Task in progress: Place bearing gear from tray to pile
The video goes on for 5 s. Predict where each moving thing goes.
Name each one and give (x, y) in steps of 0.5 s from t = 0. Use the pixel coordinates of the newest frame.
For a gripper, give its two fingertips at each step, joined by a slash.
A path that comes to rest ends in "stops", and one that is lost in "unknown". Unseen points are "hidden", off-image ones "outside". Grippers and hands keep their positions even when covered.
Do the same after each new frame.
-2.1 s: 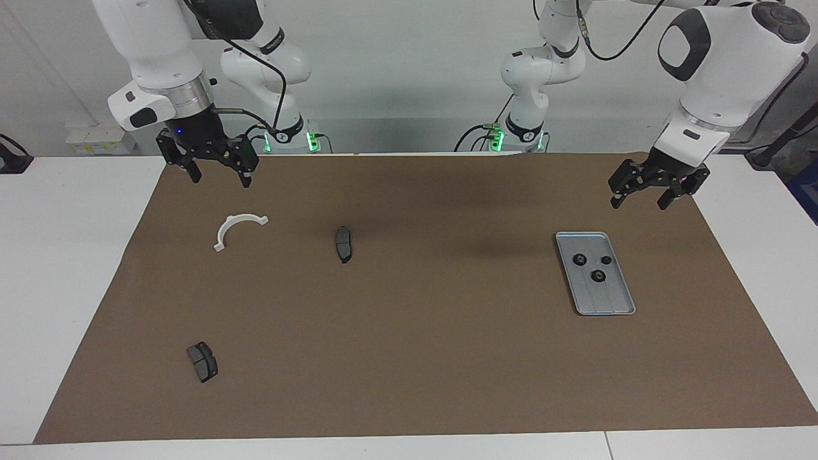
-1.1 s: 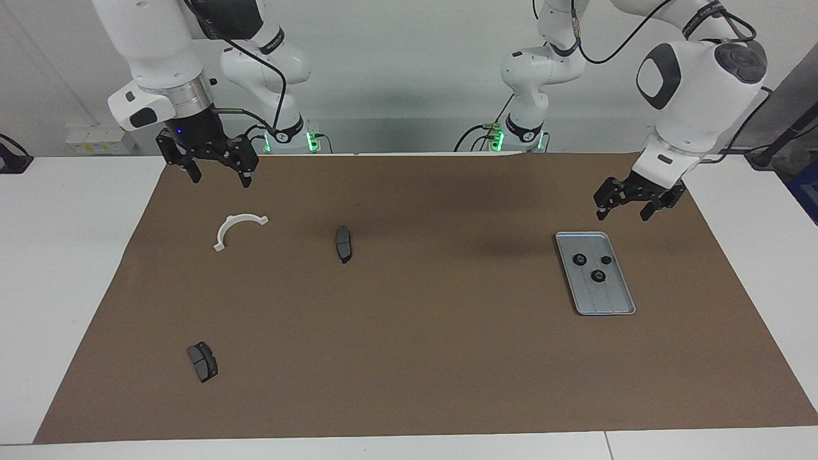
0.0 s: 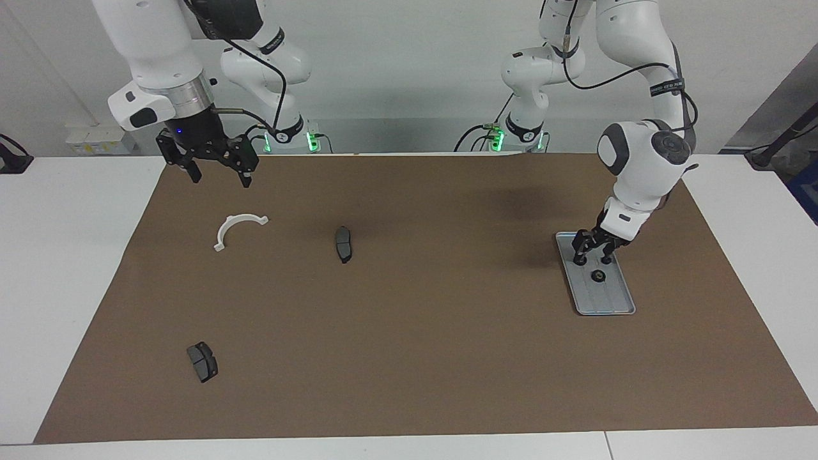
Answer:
black bearing gear: (579, 259) (579, 259) (579, 259) (581, 262) (555, 265) (491, 263) (446, 260) (438, 263) stops
robot's left gripper: (581, 258)/(607, 254) (574, 265)/(596, 260) (573, 263)/(589, 259) (575, 262)/(586, 260) (564, 271)/(575, 267) (481, 262)/(493, 259) (436, 260)/(448, 259) (424, 257)/(449, 255) (493, 276)/(520, 268) (576, 279)/(603, 273) (594, 278)/(619, 274)
robot's right gripper: (198, 179)/(245, 184) (198, 179)/(245, 184) (198, 179)/(245, 184) (198, 179)/(245, 184) (198, 179)/(245, 184) (198, 179)/(244, 184) (198, 179)/(244, 183) (218, 186)/(264, 188) (287, 222)/(331, 222) (374, 250)/(413, 250) (410, 260)/(445, 260)

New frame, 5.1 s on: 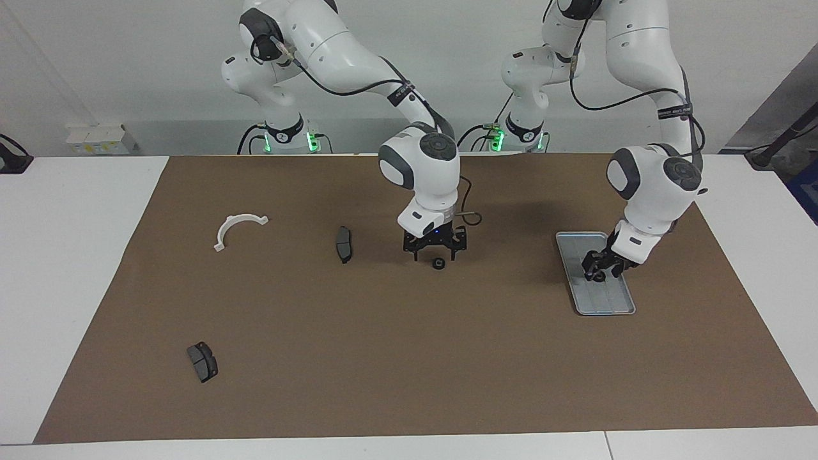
black bearing gear: (438, 263) (438, 263) (438, 263) (438, 264) (415, 272) (333, 288) (256, 293) (232, 288) (216, 282) stops
black bearing gear: (598, 276) (598, 276) (598, 277) (595, 281) (564, 281) (480, 272) (429, 256) (422, 257) stops
robot's left gripper: (591, 279)/(615, 275) (585, 277)/(606, 274) (589, 276)/(602, 274) (595, 279)/(607, 277) (567, 283)/(579, 280) (475, 273)/(487, 269) (420, 256)/(432, 254) (417, 258)/(448, 253) (522, 277)/(553, 268) (580, 269)/(610, 264) (589, 262)/(614, 259)
robot's right gripper: (416, 260)/(450, 259) (425, 261)/(453, 260) (431, 266)/(450, 264) (430, 268)/(447, 267) (421, 276)/(434, 276) (327, 289)/(342, 291) (247, 296)/(261, 297) (210, 287)/(224, 287) (202, 282)/(237, 281) (298, 271)/(336, 271) (375, 266)/(411, 266)

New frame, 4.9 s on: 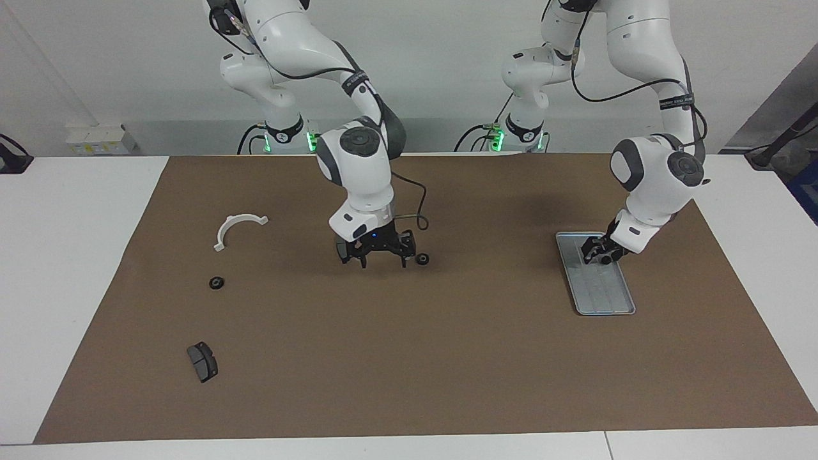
black bearing gear: (422, 259) (422, 259) (422, 259) (423, 257) (385, 254) (315, 253) (276, 254) stops
small black bearing gear: (606, 259) (606, 259) (606, 259) (601, 261) (599, 267) (495, 264) (435, 256) (428, 264) stops
robot's left gripper: (589, 262)/(614, 259) (593, 262)/(615, 259) (595, 262)/(612, 259) (598, 262)/(607, 261) (596, 269)/(604, 268) (491, 267)/(499, 264) (422, 256)/(432, 255) (428, 260)/(457, 254) (557, 254)/(590, 246) (602, 212)/(638, 206) (599, 199)/(639, 193)
robot's right gripper: (365, 266)/(402, 266) (401, 265)/(435, 265) (410, 262)/(436, 263) (418, 260)/(430, 260) (377, 257)/(390, 259) (308, 257)/(320, 258) (265, 255)/(278, 256) (265, 256)/(288, 258) (297, 256)/(334, 258) (365, 249)/(401, 250) (406, 255)/(439, 256)

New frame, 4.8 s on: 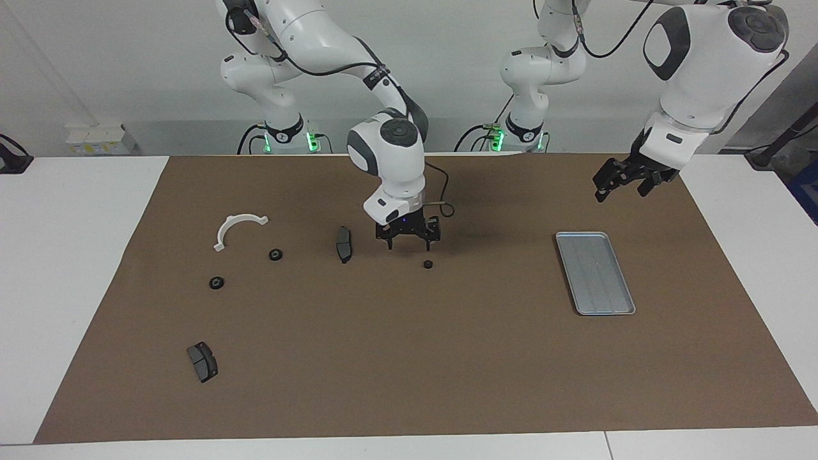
small black bearing gear: (428, 264) (428, 264) (428, 264) (428, 264) (395, 285) (299, 319) (271, 332) (262, 337) stops
robot's right gripper: (391, 248)/(426, 249) (417, 261)/(445, 261) (420, 267)/(436, 267) (424, 267)/(433, 267) (395, 285)/(404, 285) (292, 321)/(301, 323) (252, 335)/(267, 338) (226, 307)/(265, 315) (216, 232)/(261, 234) (208, 199)/(257, 200) (210, 188)/(257, 188)

